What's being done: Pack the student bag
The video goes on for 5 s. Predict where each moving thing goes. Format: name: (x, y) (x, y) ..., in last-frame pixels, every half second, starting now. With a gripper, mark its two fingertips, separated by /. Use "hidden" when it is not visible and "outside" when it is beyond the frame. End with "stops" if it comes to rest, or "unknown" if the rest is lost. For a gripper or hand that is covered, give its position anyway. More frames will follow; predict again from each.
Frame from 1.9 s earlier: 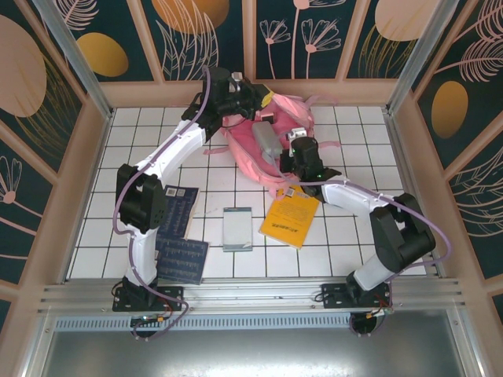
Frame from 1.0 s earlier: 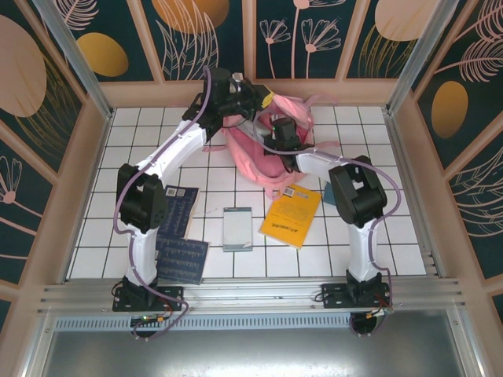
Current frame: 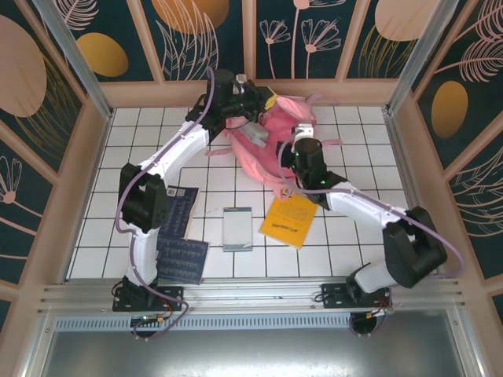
teal wallet: hidden (335, 194) (335, 194) (335, 194) (330, 195) (326, 194) (325, 187) (316, 176) (286, 153) (281, 125) (280, 121)
robot's left gripper: (276, 96)/(276, 96) (276, 99)/(276, 99) (272, 103)/(272, 103) (268, 105)/(268, 105) (268, 106)/(268, 105) (266, 106)/(266, 105) (264, 105)/(264, 104) (264, 105)/(264, 104) (270, 89)/(270, 88) (273, 89)/(273, 89) (275, 90)/(275, 89)
robot's right gripper: (283, 142)/(292, 142) (333, 161)/(357, 174) (330, 180)/(353, 194) (325, 180)/(348, 193) (318, 187)/(340, 201) (319, 184)/(343, 196) (325, 187)/(342, 195) (315, 160)/(330, 166) (279, 143)/(291, 150) (287, 106)/(301, 125) (285, 120)/(303, 132)

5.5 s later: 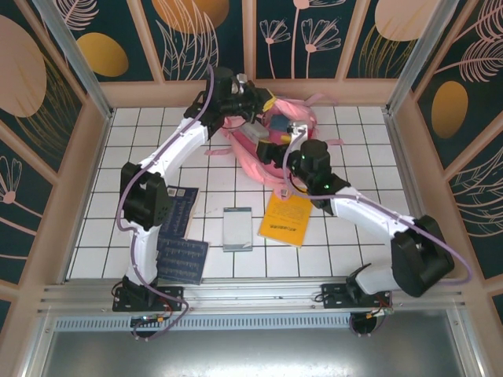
light blue and cream case: hidden hidden hidden hidden hidden hidden (156, 185) (156, 181) (156, 177) (165, 155) (239, 143)
navy notebook: (174, 211) (174, 211) (174, 211) (174, 211) (174, 211) (174, 211) (174, 211) (177, 211) (182, 210) stops
robot's left gripper: (274, 99)/(274, 98) (270, 109)/(270, 109) (270, 109)/(270, 109) (268, 112)/(268, 111) (260, 109)/(265, 104) (161, 131)/(183, 121) (137, 176)/(160, 165) (150, 182)/(166, 174) (147, 178)/(155, 175) (160, 146)/(166, 141) (235, 140)/(240, 136)
robot's right gripper: (261, 141)/(282, 138) (295, 109)/(305, 125) (277, 110)/(274, 134) (279, 108)/(277, 115) (277, 108)/(277, 109) (278, 106)/(278, 107) (275, 107)/(275, 108) (274, 106)/(273, 107) (273, 104)/(273, 105) (273, 101)/(272, 102) (267, 94)/(267, 95)

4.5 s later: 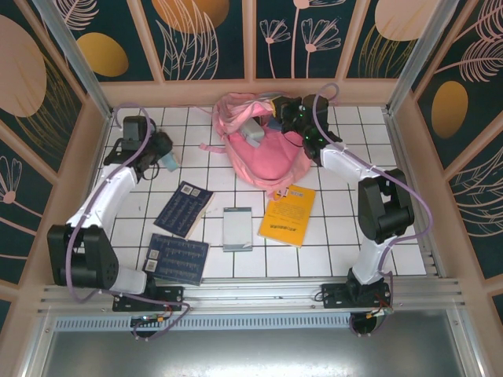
pink backpack: (263, 140) (263, 138) (259, 136) (258, 136) (258, 136) (260, 137) (262, 138) (263, 139) (263, 139) (264, 140) (251, 133)
gray pencil case: (251, 130) (248, 128) (241, 125) hidden hidden hidden hidden (249, 132) (249, 132) (251, 133) (236, 130)
teal wallet: (277, 123) (277, 122) (275, 121) (274, 121) (273, 120) (274, 121) (275, 121) (275, 122) (275, 122) (276, 123) (264, 121)
light blue and cream case: (165, 155) (239, 143) (265, 132) (273, 133) (280, 134) (282, 134) (283, 134) (284, 134) (285, 134) (287, 134) (269, 129)
robot's left gripper: (158, 147)/(165, 142) (234, 140)/(239, 136) (260, 132)/(263, 127) (268, 124)/(274, 114) (256, 130)/(267, 122) (227, 110)/(245, 112) (233, 113)/(251, 120) (233, 107)/(252, 121) (244, 99)/(261, 112) (256, 108)/(257, 108) (226, 86)/(227, 86)
robot's right gripper: (273, 101)/(273, 102) (267, 94)/(267, 95) (260, 90)/(260, 91) (259, 88)/(259, 89) (264, 90)/(264, 91) (271, 94)/(271, 95) (272, 98)/(272, 99) (272, 99)/(272, 100) (271, 99)/(271, 100) (271, 97)/(272, 101) (289, 98)/(298, 108)

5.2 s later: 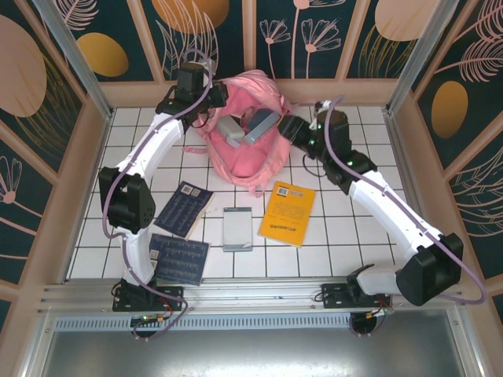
pink backpack: (246, 130) (241, 131) (235, 131) (232, 133) (232, 136) (226, 138) stops
gray pencil case: (230, 129) (225, 133) (219, 138) (216, 141) (218, 141) hidden hidden hidden hidden hidden hidden
teal wallet: (259, 120) (246, 120) (233, 120) (227, 119) (230, 119) hidden hidden hidden hidden hidden hidden
light blue and cream case: (263, 127) (254, 125) (245, 124) (241, 123) (243, 126) (244, 130) hidden hidden hidden hidden hidden
robot's left gripper: (222, 90)/(223, 90) (210, 93)/(212, 92) (207, 98)/(208, 97) (215, 101)/(216, 100) (226, 108)/(232, 105) (242, 148)/(255, 145) (263, 195)/(276, 196) (266, 207)/(279, 207) stops
robot's right gripper: (283, 122)/(295, 129) (268, 164)/(282, 169) (271, 152)/(289, 158) (281, 203)/(300, 206) (263, 208)/(283, 206) (301, 205)/(318, 214) (301, 207)/(314, 216) (299, 212)/(312, 221) (299, 213)/(308, 220) (302, 212)/(308, 217) (304, 214)/(304, 215)

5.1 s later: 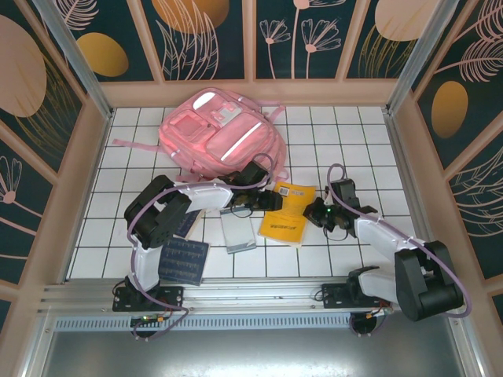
yellow book: (287, 213) (288, 207) (289, 194) (284, 182) (276, 174) (274, 170) (273, 171) (283, 171) (312, 169) (313, 172) (309, 175)
robot's left gripper: (268, 207)/(280, 206) (268, 192)/(282, 192) (254, 183)/(269, 182) (252, 171)/(265, 171) (267, 174)/(271, 173) (268, 169)/(269, 169) (267, 169)/(267, 170) (264, 167)/(268, 168) (238, 137)/(256, 139) (231, 140)/(250, 143) (241, 144)/(250, 144)
robot's right gripper: (304, 214)/(305, 215) (304, 207)/(305, 207) (306, 195)/(306, 195) (300, 182)/(301, 183) (294, 176)/(295, 176) (291, 169)/(302, 171) (283, 169)/(291, 171) (283, 174)/(285, 174) (317, 170)/(320, 171) (316, 172)/(319, 173) (312, 176)/(315, 177)

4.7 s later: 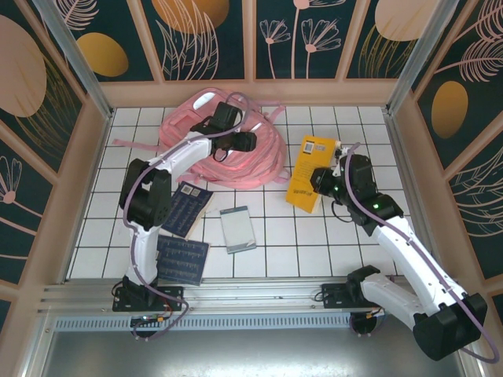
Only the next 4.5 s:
pink backpack: (223, 137) (225, 139) (226, 141) (227, 144) (228, 145) (223, 146) (222, 146) (223, 147) (226, 148) (228, 148)
yellow book: (312, 174) (307, 176) (303, 174) (286, 156) (272, 140) (264, 136) (261, 136) (255, 137) (248, 138) (241, 140)
robot's left gripper: (235, 140)/(251, 142) (249, 145)/(249, 145) (246, 133)/(247, 133) (240, 119)/(240, 119) (227, 115)/(242, 115) (243, 131)/(260, 135) (243, 123)/(244, 123) (237, 117)/(238, 117) stops
robot's right gripper: (314, 174)/(318, 175) (311, 176)/(314, 177) (307, 173)/(310, 175) (293, 158)/(295, 160) (275, 135)/(276, 138) (267, 134)/(268, 136) (265, 133)/(266, 135) (266, 148)/(267, 150) (254, 140)/(256, 142) (237, 139)/(239, 142)

